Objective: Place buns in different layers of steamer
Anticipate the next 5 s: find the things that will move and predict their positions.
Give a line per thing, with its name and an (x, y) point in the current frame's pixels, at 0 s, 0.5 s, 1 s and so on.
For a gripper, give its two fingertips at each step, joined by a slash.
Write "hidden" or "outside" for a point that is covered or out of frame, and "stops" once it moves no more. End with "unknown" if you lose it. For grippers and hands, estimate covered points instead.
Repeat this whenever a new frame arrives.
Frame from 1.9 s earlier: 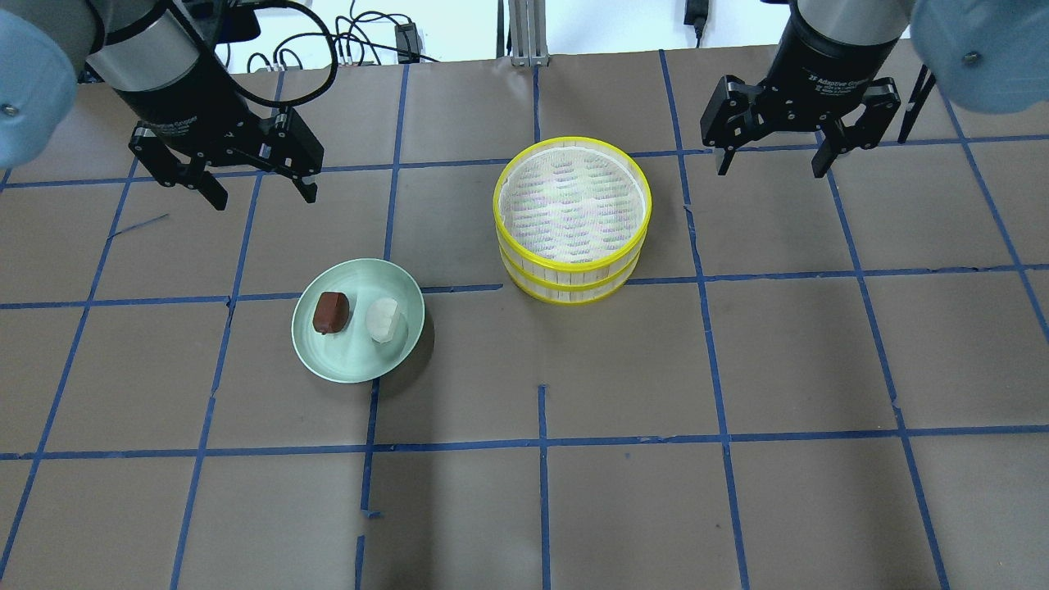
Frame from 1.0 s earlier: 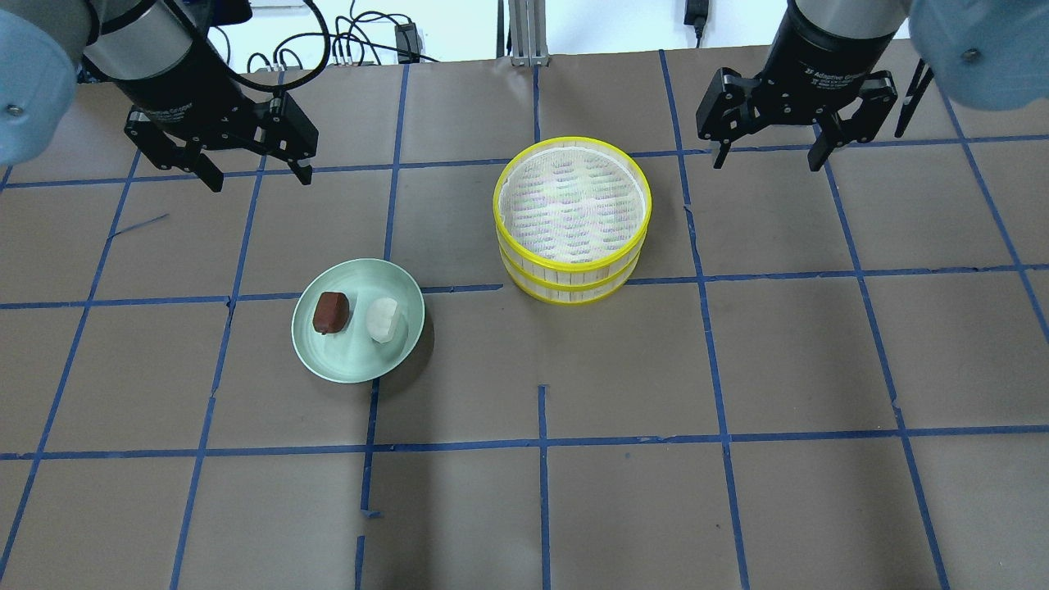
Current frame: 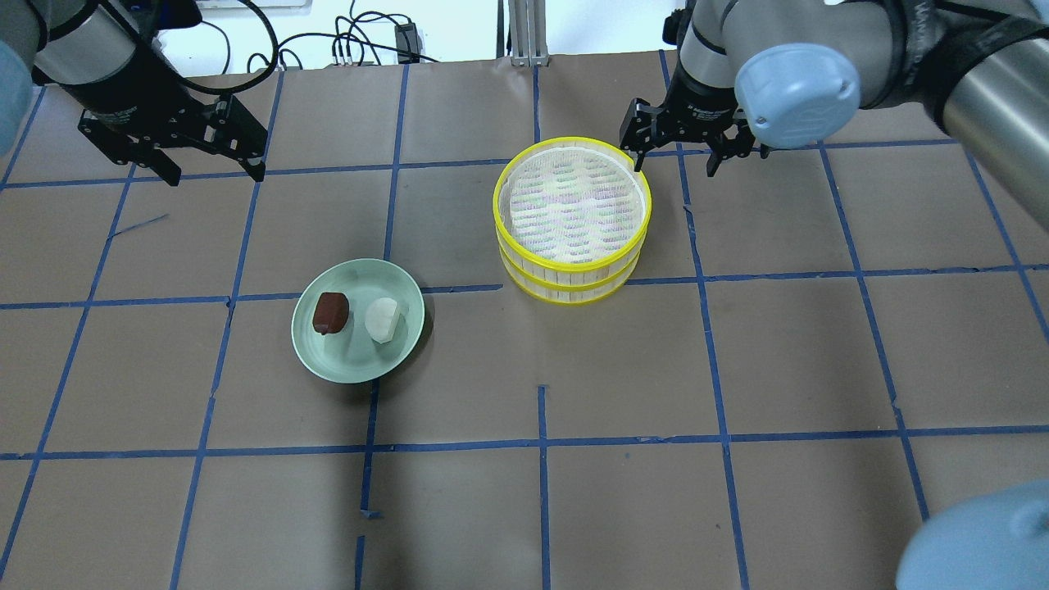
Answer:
upper yellow steamer layer: (572, 211) (572, 211) (572, 211) (589, 200) (612, 173) (718, 152) (833, 170) (873, 194) stops
lower yellow steamer layer: (570, 233) (570, 233) (570, 233) (588, 227) stops
white bun: (384, 320) (384, 320) (384, 320) (384, 320) (384, 320) (384, 320) (384, 320) (389, 303) (452, 243) (532, 212) (574, 228)
robot's left gripper: (180, 179)/(258, 175) (183, 183)/(260, 178) (216, 226)/(287, 222) (247, 257)/(312, 252) (307, 309)/(368, 297) (345, 313)/(403, 300) (357, 311)/(405, 301) (384, 300)/(389, 299) (438, 225)/(441, 225) (534, 197)/(537, 197) (572, 215)/(575, 214)
robot's right gripper: (641, 165)/(708, 170) (621, 193)/(681, 199) (631, 202)/(669, 206) (665, 199)/(673, 200) (681, 174)/(688, 174) (794, 139)/(802, 140) (928, 160)/(935, 159) (949, 177)/(955, 176) stops

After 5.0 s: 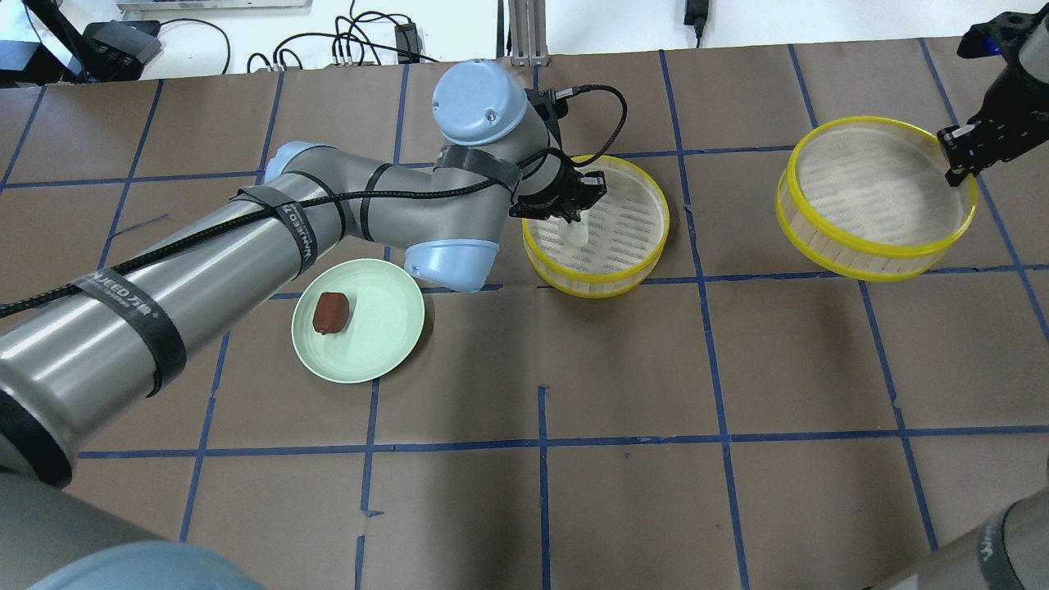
upper yellow steamer layer: (877, 198) (876, 195) (875, 191) (813, 170) (672, 175) (610, 190) (597, 199) stops
white bun: (574, 228) (598, 228) (622, 228) (629, 228) hidden hidden hidden hidden hidden hidden hidden
brown bun: (331, 311) (331, 311) (331, 311) (331, 311) (331, 311) (331, 311) (332, 310) (330, 270) (374, 219) (396, 202) (402, 200)
robot's left gripper: (572, 215)/(575, 214) (544, 206)/(587, 198) (498, 187)/(557, 177) (387, 209)/(445, 205) (322, 287)/(380, 284) (304, 302)/(361, 304) (318, 303)/(356, 305) (328, 264)/(335, 264) (368, 204)/(374, 203) (401, 188)/(406, 187) (400, 187)/(406, 186)
robot's right gripper: (951, 180)/(958, 180) (952, 179)/(959, 179) (952, 177)/(959, 176) (902, 160)/(909, 159) (752, 176)/(759, 176) (681, 194)/(687, 195) (669, 205)/(675, 206) stops

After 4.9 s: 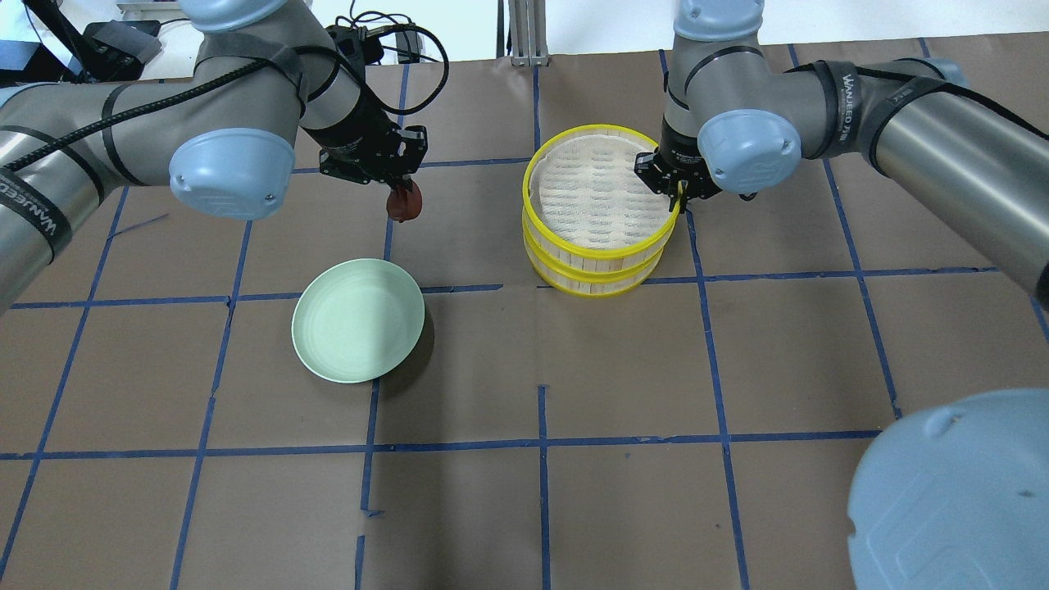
brown bun: (403, 200) (400, 201) (401, 206) (401, 212) (406, 209) (411, 204) (420, 195) (458, 179) (523, 164) (566, 157) (562, 161)
robot's left gripper: (401, 188)/(406, 186) (398, 189)/(404, 188) (390, 189)/(396, 188) (396, 198)/(402, 197) (413, 194)/(419, 193) (414, 189)/(420, 188) (416, 181)/(422, 181) (442, 166)/(447, 165) (517, 148)/(522, 145) (568, 144)/(573, 139) (555, 152)/(592, 118)
robot's right gripper: (674, 207)/(680, 208) (673, 206)/(679, 207) (662, 208)/(668, 209) (664, 206)/(670, 207) (670, 206)/(676, 207) (671, 210)/(677, 211) (665, 200)/(693, 203) (708, 141)/(783, 149) (747, 143)/(837, 151) (739, 162)/(826, 166) (737, 164)/(824, 168)

